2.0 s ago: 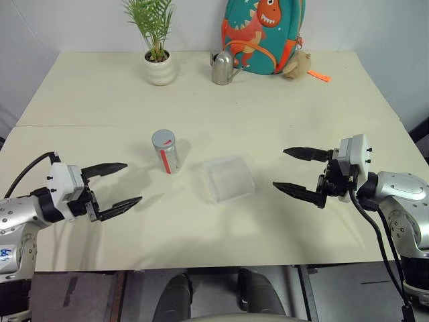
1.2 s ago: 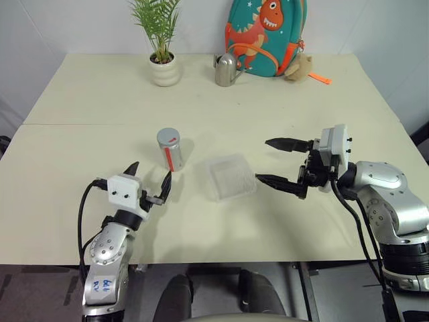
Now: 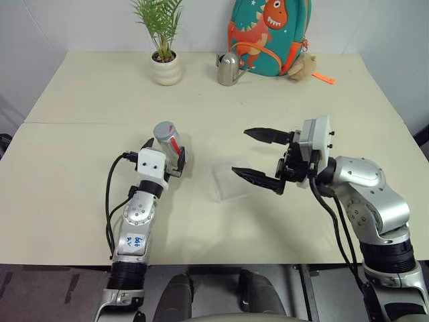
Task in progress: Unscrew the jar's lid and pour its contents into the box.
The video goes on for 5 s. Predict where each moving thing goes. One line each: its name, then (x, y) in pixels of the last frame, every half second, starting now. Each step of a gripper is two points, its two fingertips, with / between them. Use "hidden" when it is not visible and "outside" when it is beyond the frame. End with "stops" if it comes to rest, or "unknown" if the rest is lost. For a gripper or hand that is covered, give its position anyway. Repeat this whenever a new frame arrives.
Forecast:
silver jar with red stripe: (172, 147) (179, 149) (178, 150) (180, 149) (177, 146) (165, 149) (155, 162) (155, 163) (158, 164) (161, 165) (163, 165)
gray lid with red arrow: (164, 131) (176, 131) (176, 132) (178, 132) (174, 129) (160, 132) (151, 145) (150, 148) (152, 148) (156, 149) (159, 148)
left gripper: (153, 138)/(184, 146) (162, 145)/(191, 154) (164, 145)/(195, 152) (167, 140)/(195, 146) (167, 134)/(191, 140) (159, 138)/(179, 147) (154, 149)/(168, 166) (152, 153)/(170, 174) (145, 151)/(170, 167) (154, 151)/(177, 162) (160, 149)/(179, 157)
right gripper: (243, 131)/(231, 168) (239, 135)/(227, 172) (237, 138)/(227, 174) (236, 138)/(226, 174) (235, 135)/(224, 172) (237, 137)/(226, 173) (243, 141)/(232, 177) (244, 140)/(233, 176) (242, 141)/(230, 176) (240, 140)/(227, 174) (237, 138)/(223, 171)

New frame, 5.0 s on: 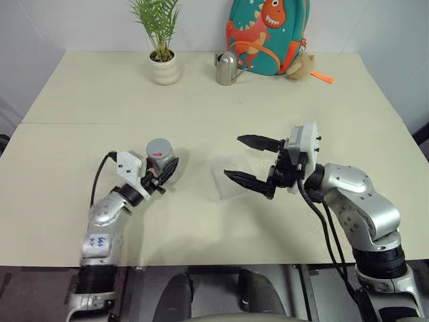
silver jar with red stripe: (163, 165) (178, 155) (188, 156) (191, 161) (195, 166) (193, 161) (197, 158) (197, 158) (195, 157) stops
gray lid with red arrow: (159, 148) (172, 135) (183, 136) (187, 141) (191, 145) (190, 141) (194, 137) (195, 137) (192, 137) stops
left gripper: (160, 149)/(179, 157) (180, 144)/(193, 158) (192, 146)/(204, 161) (197, 150)/(207, 167) (204, 153)/(212, 173) (201, 148)/(210, 168) (203, 145)/(213, 163) (203, 144)/(214, 162) (201, 144)/(211, 162) stops
right gripper: (237, 138)/(223, 171) (186, 119)/(169, 156) (181, 120)/(163, 148) (178, 129)/(172, 156) (176, 134)/(180, 165) (179, 113)/(183, 152) (176, 113)/(173, 152) (180, 110)/(175, 149) (185, 113)/(181, 151) (182, 121)/(178, 158) (193, 114)/(189, 150)

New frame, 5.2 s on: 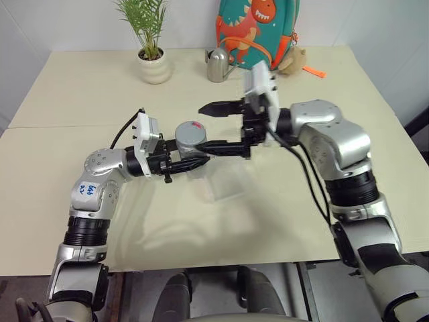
silver jar with red stripe: (194, 154) (195, 159) (195, 160) (193, 159) (191, 158) (187, 154) (181, 146) (187, 127) (197, 112) (217, 119) (231, 124)
gray lid with red arrow: (190, 134) (192, 139) (192, 140) (215, 136) (243, 131) (276, 139) (319, 166) hidden hidden hidden hidden
left gripper: (199, 141)/(210, 158) (200, 146)/(212, 163) (200, 146)/(212, 164) (198, 146)/(210, 164) (195, 146)/(207, 163) (191, 143)/(204, 160) (186, 136)/(200, 152) (191, 117)/(204, 135) (201, 103)/(213, 117) (225, 119)/(234, 111) (243, 131)/(249, 126)
right gripper: (198, 111)/(194, 146) (226, 105)/(221, 138) (195, 117)/(190, 151) (210, 118)/(205, 146) (239, 116)/(231, 137) (277, 125)/(263, 139) (330, 151)/(303, 159) (306, 147)/(287, 166) (281, 146)/(268, 175) (280, 146)/(265, 174) (275, 147)/(260, 174)

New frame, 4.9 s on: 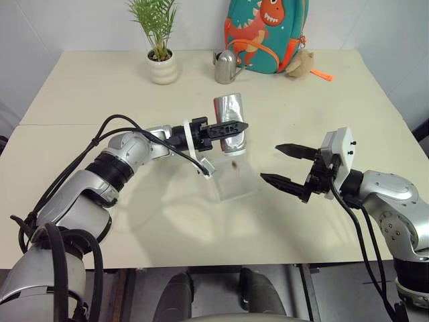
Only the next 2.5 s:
silver jar with red stripe: (231, 124) (228, 121) (196, 108) (133, 116) (107, 135) (105, 138)
small brown pellet: (234, 164) (226, 178) (225, 178) (221, 177) stops
small brown pellet: hidden (237, 191) (233, 186) (229, 185) stops
left gripper: (243, 131)/(249, 125) (239, 128)/(245, 121) (201, 108)/(210, 101) (125, 107)/(146, 113) (101, 128)/(127, 135) (92, 148)/(120, 158)
right gripper: (275, 147)/(260, 174) (274, 146)/(259, 173) (272, 147)/(257, 175) (263, 150)/(253, 182) (260, 160)/(253, 193) (261, 163)/(254, 195)

